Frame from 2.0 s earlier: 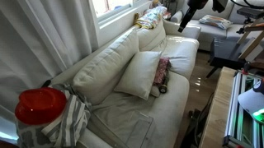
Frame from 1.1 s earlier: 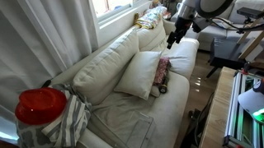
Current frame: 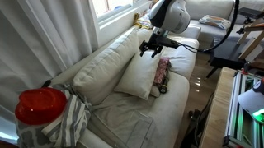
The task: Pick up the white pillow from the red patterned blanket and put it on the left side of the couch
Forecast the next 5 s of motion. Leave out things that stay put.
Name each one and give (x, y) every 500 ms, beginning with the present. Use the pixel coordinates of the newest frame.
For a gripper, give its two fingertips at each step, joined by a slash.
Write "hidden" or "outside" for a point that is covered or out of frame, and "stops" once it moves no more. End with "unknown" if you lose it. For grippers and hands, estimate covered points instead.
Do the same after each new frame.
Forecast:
white pillow: (139, 74) (139, 74) (139, 74) (139, 74) (139, 74) (138, 74) (138, 75) (137, 76) (137, 79) (136, 80) (136, 82)
gripper: (152, 58)/(141, 56) (158, 63)/(148, 63) (162, 71)/(153, 71) (160, 74)/(151, 73) (157, 72)/(148, 70) (156, 74)/(149, 72) (151, 73)/(149, 72) (150, 71)/(149, 70) (149, 69)/(147, 69) (144, 71)/(142, 71) (138, 73)/(136, 73)

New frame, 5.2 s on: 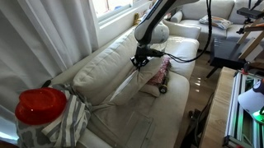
white pillow: (135, 83) (129, 84) (124, 86) (121, 87) stops
gripper: (138, 71)/(137, 71) (138, 59)/(137, 59) (135, 53)/(133, 52) (139, 57)/(132, 57) (140, 59)/(128, 58) (137, 61)/(125, 61) (129, 71)/(117, 71) (125, 70)/(115, 70) (126, 70)/(116, 70) (124, 70)/(115, 69) (122, 71)/(118, 70)

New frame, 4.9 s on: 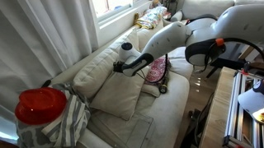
gripper: (123, 71)/(118, 70) (120, 71)/(120, 71) (121, 71)/(120, 70) (123, 68)/(122, 68) (120, 67)/(119, 66) (121, 63)/(121, 62) (119, 61)/(119, 60) (123, 64)/(120, 61) (133, 70)/(123, 66) (130, 72)/(119, 70) (132, 71)/(121, 71)

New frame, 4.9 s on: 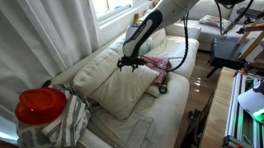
white pillow: (123, 88) (123, 88) (123, 88) (123, 88) (123, 88) (123, 88) (123, 88) (123, 88) (123, 90) (120, 92) (116, 95)
gripper: (132, 71)/(121, 71) (132, 70)/(121, 69) (129, 75)/(119, 75) (128, 78)/(118, 77) (126, 78)/(120, 78) (123, 80)/(122, 80) (122, 80)/(122, 80) (123, 78)/(122, 78) (125, 78)/(124, 78) (125, 76)/(125, 76) (123, 75)/(122, 75)

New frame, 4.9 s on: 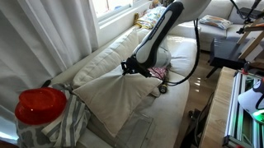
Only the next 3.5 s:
white pillow: (116, 95) (112, 98) (107, 102) (109, 106) (111, 108) stops
gripper: (123, 75)/(123, 74) (119, 77)/(119, 77) (115, 80)/(114, 79) (114, 82)/(111, 80) (119, 78)/(110, 73) (133, 69)/(121, 66) (139, 59)/(127, 60) (137, 56)/(125, 61)

